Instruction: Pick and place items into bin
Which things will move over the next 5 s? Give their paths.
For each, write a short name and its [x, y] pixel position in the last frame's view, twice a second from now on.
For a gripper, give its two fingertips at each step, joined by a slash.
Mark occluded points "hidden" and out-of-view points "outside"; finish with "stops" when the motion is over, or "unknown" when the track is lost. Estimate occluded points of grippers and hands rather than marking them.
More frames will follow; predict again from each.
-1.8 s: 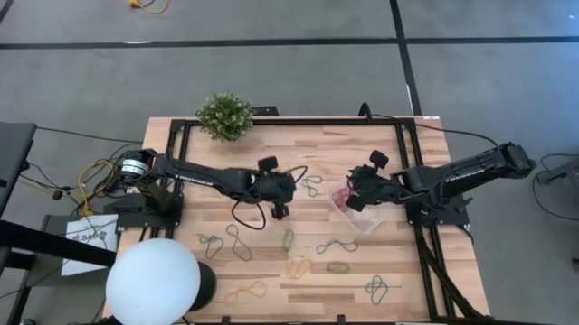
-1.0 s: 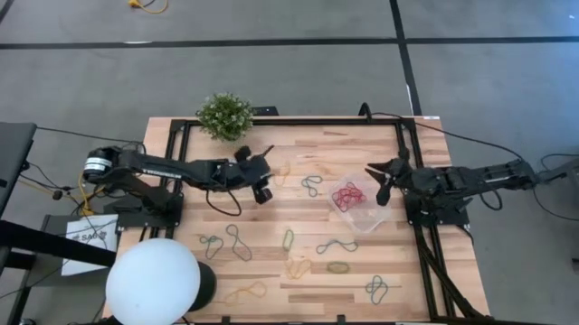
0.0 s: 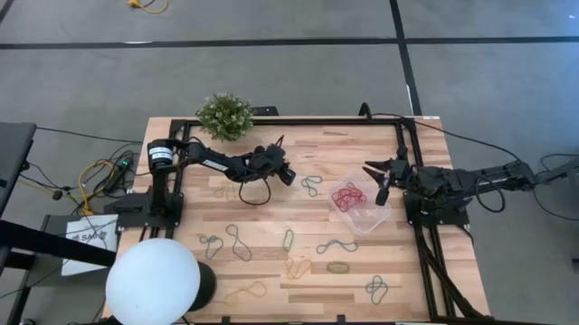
robot's left gripper: [285, 159]/[289, 162] [288, 162]/[288, 162] [313, 165]/[313, 165] [293, 159]/[296, 163] [289, 160]/[294, 167] [284, 157]/[289, 161] [329, 169]/[329, 169] [298, 168]/[299, 170] [284, 165]/[289, 172] [285, 167]/[290, 173] [291, 170]/[291, 170]

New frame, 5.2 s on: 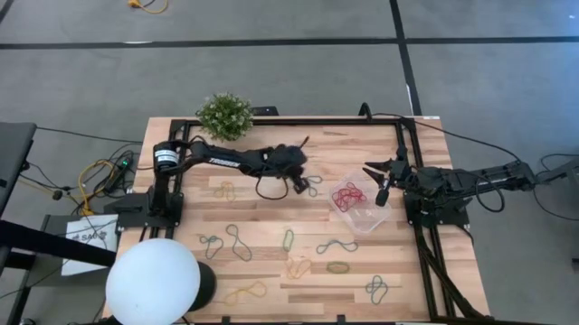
robot's left gripper: [304, 168]/[304, 168] [342, 174]/[342, 174] [358, 192]/[358, 192] [360, 197]/[360, 197] [357, 203]/[357, 205] [356, 198]/[356, 203] [301, 188]/[301, 192] [245, 197]/[245, 201] [234, 186]/[235, 190] [228, 179]/[229, 183] [225, 182]/[227, 186]

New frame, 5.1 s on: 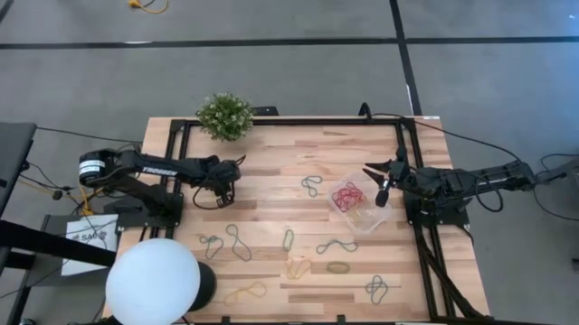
yellow rubber band: hidden hidden [268, 188] [277, 192] [284, 198] [282, 207] [286, 206] [301, 198] [313, 192] stops
robot's left gripper: [223, 182]/[225, 186] [237, 180]/[237, 180] [269, 182]/[269, 182] [286, 183]/[286, 183] [280, 193]/[281, 198] [280, 193]/[281, 200] [280, 195]/[281, 197] [306, 193]/[306, 193] [313, 186]/[313, 186] stops
robot's right gripper: [363, 169]/[365, 165] [363, 168]/[365, 164] [361, 172]/[362, 168] [338, 185]/[340, 175] [330, 185]/[334, 171] [330, 185]/[334, 171] [330, 185]/[334, 171] [327, 195]/[328, 181] [311, 201]/[311, 187] [307, 191]/[309, 178] [308, 189]/[309, 179]

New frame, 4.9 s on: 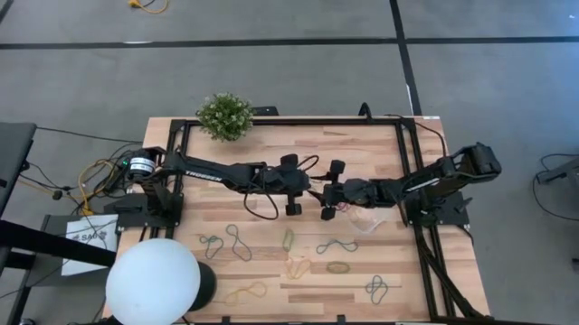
yellow rubber band: [312, 190] [313, 190] [313, 190] [338, 192] [357, 195] [354, 200] stops
robot's left gripper: [310, 185]/[310, 185] [312, 184]/[312, 184] [310, 180]/[311, 184] [304, 165]/[307, 173] [299, 166]/[302, 174] [298, 167]/[301, 174] [285, 170]/[287, 177] [279, 194]/[280, 202] [293, 239]/[292, 247] [297, 259]/[296, 266] [292, 279]/[289, 286]
robot's right gripper: [307, 190]/[310, 178] [309, 184]/[309, 184] [309, 183]/[309, 183] [325, 175]/[325, 175] [358, 197]/[358, 197] [356, 200]/[356, 197] [352, 199]/[353, 194] [348, 204]/[348, 199] [343, 216]/[343, 210] [335, 218]/[334, 212] [330, 223]/[329, 218]

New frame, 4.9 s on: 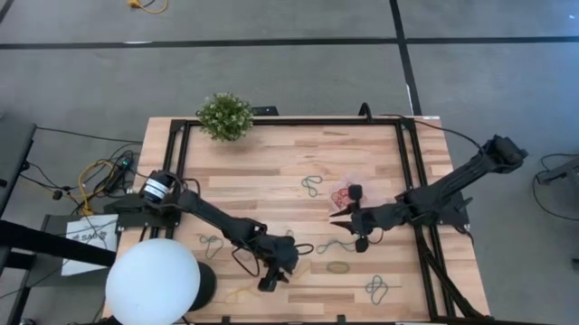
yellow rubber band: [298, 268] [298, 268] [298, 268] [297, 269] [299, 259] [310, 243] [311, 243] [311, 243] [311, 242] [328, 218] [346, 200]
robot's left gripper: [292, 275]/[289, 283] [294, 272]/[291, 280] [294, 270]/[291, 277] [292, 277]/[291, 278] [300, 257]/[300, 257] [309, 239]/[309, 239] [309, 240]/[309, 240] [309, 238]/[309, 238] [308, 237]/[308, 237] [307, 230]/[307, 237] [305, 230]/[305, 237]
robot's right gripper: [331, 222]/[330, 217] [327, 225]/[326, 220] [331, 237]/[330, 231] [337, 250]/[335, 244] [331, 247]/[330, 240] [312, 246]/[309, 235] [310, 239]/[308, 229] [309, 240]/[308, 236] [310, 237]/[310, 237] [315, 218]/[315, 218] [350, 198]/[350, 198]

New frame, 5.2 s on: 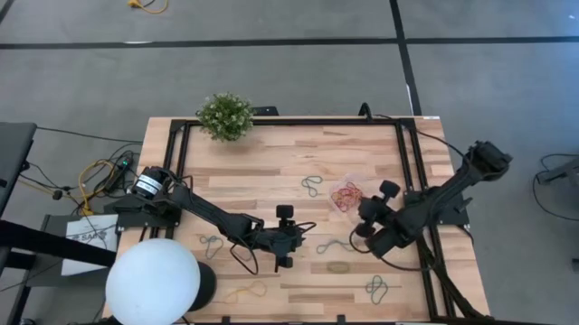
robot's left gripper: [305, 230]/[305, 237] [305, 230]/[305, 237] [305, 230]/[305, 237] [295, 238]/[294, 245] [279, 264]/[277, 272] [270, 281]/[266, 288] [265, 279]/[263, 286] [258, 284]/[256, 291] [254, 281]/[254, 283] [272, 272]/[272, 272] [326, 213]/[326, 213]
robot's right gripper: [361, 198]/[361, 198] [362, 201]/[363, 200] [359, 200]/[361, 196] [351, 214]/[353, 209] [350, 259]/[350, 253] [349, 262]/[349, 256] [349, 263]/[348, 256] [349, 263]/[348, 257] [349, 263]/[348, 257] [349, 262]/[348, 256] [365, 241]/[366, 235]

